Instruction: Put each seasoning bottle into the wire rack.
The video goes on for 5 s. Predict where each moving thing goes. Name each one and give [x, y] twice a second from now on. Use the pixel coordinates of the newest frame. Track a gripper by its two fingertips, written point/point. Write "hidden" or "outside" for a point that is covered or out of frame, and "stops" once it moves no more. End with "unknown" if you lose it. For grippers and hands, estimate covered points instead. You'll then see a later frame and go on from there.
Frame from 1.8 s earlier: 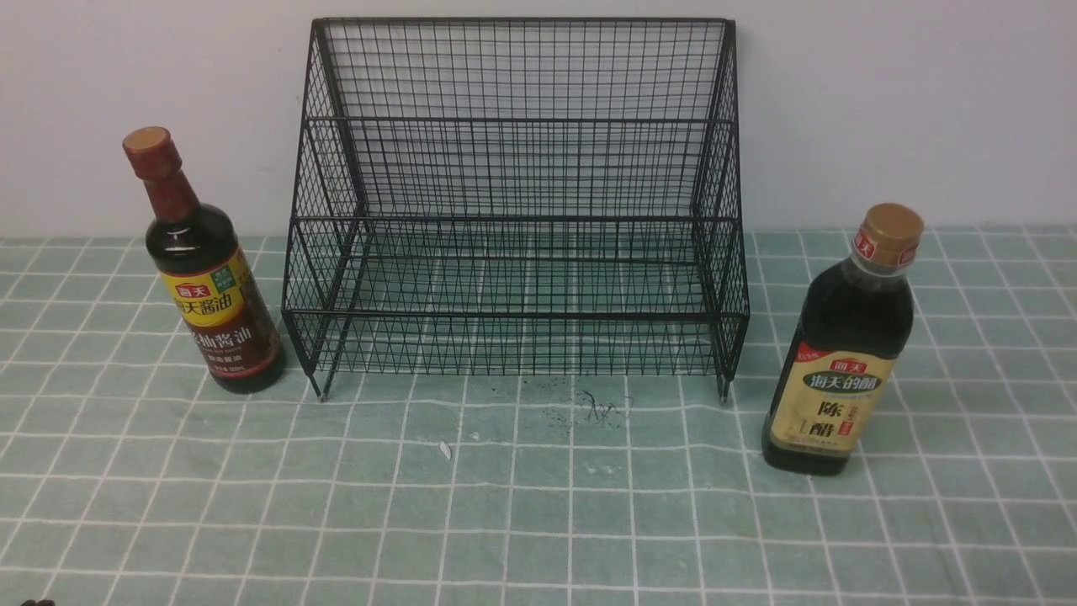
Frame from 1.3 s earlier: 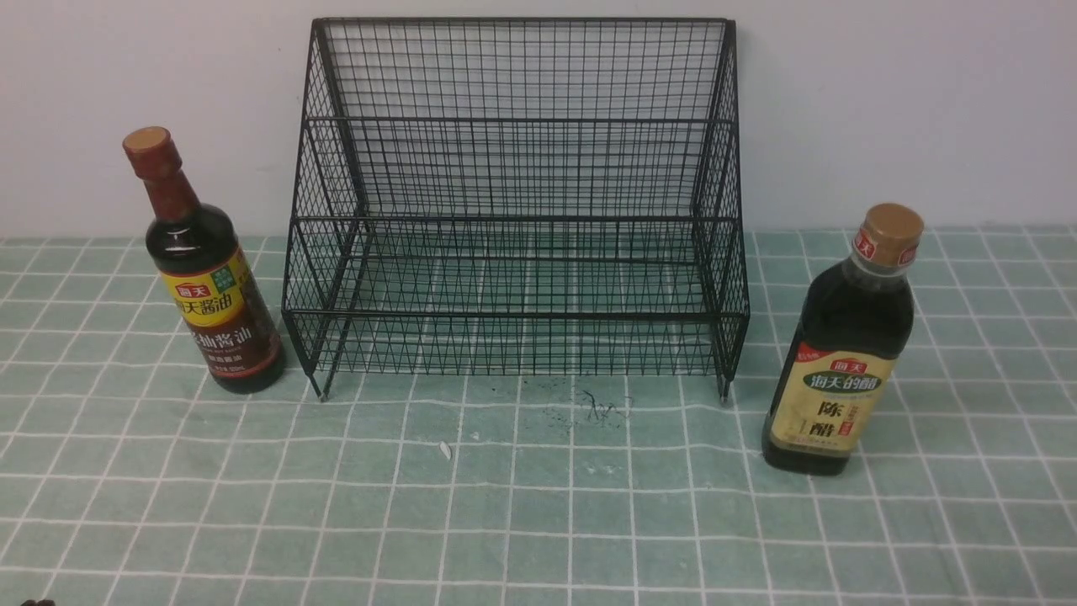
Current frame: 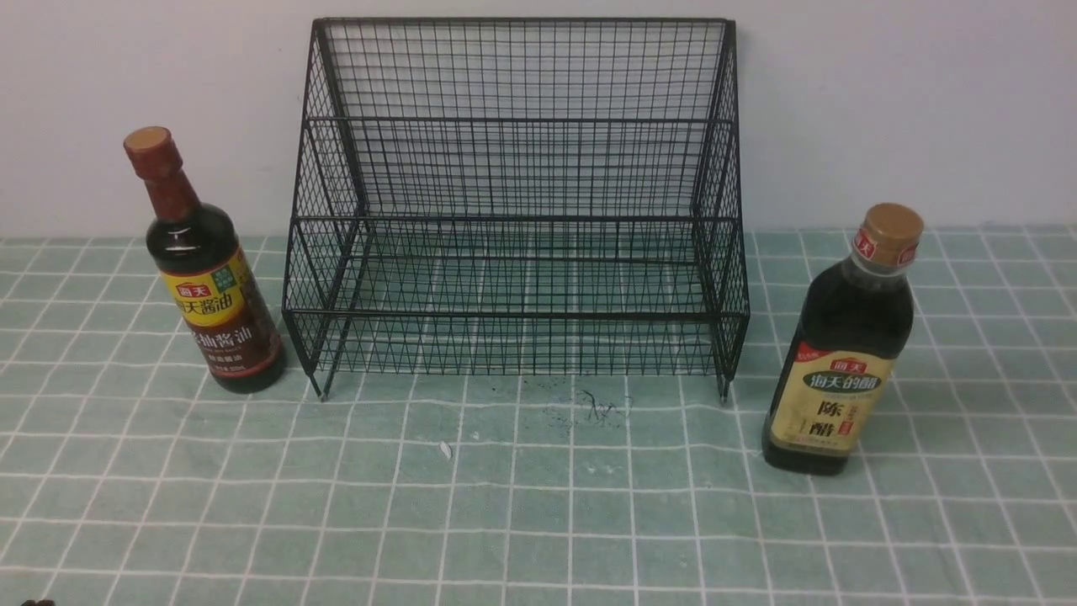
vinegar bottle with beige label: [841, 345] [841, 345] [841, 345] [853, 341] [822, 195] [727, 154] [695, 224] [689, 225] stops
robot's right gripper: outside [1019, 261]/[1039, 257] [837, 241]/[925, 225] [843, 254]/[893, 241] [855, 37]/[909, 23] outside [686, 119]/[726, 111] [688, 54]/[742, 46] outside outside outside

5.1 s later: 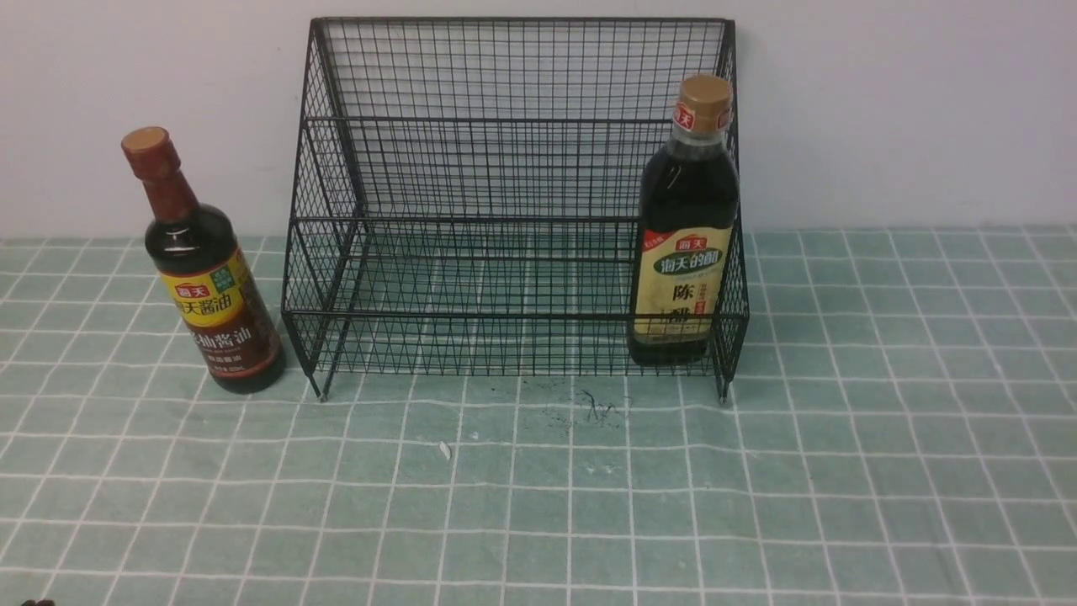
soy sauce bottle with yellow label: [205, 271] [205, 271] [205, 271] [205, 271] [205, 271] [205, 271] [205, 271] [205, 271] [205, 271] [189, 270] [193, 139]
robot's left gripper: outside outside outside outside outside outside outside/[9, 170] [46, 96]/[143, 75] [137, 143]/[215, 127] [170, 161]/[205, 157] outside

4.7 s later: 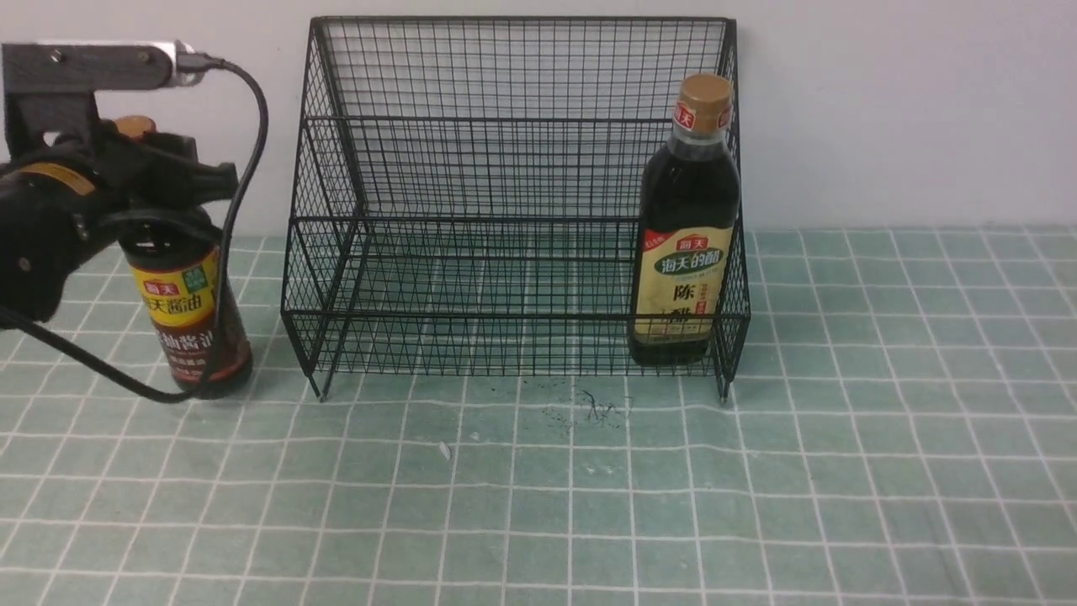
soy sauce bottle with yellow label: [178, 269] [225, 52] [306, 70] [375, 140] [388, 175] stops
robot's left gripper: [160, 150]/[197, 148] outside outside [370, 20]/[403, 19] [381, 64]/[412, 64] [335, 2]/[410, 1] outside outside outside outside outside

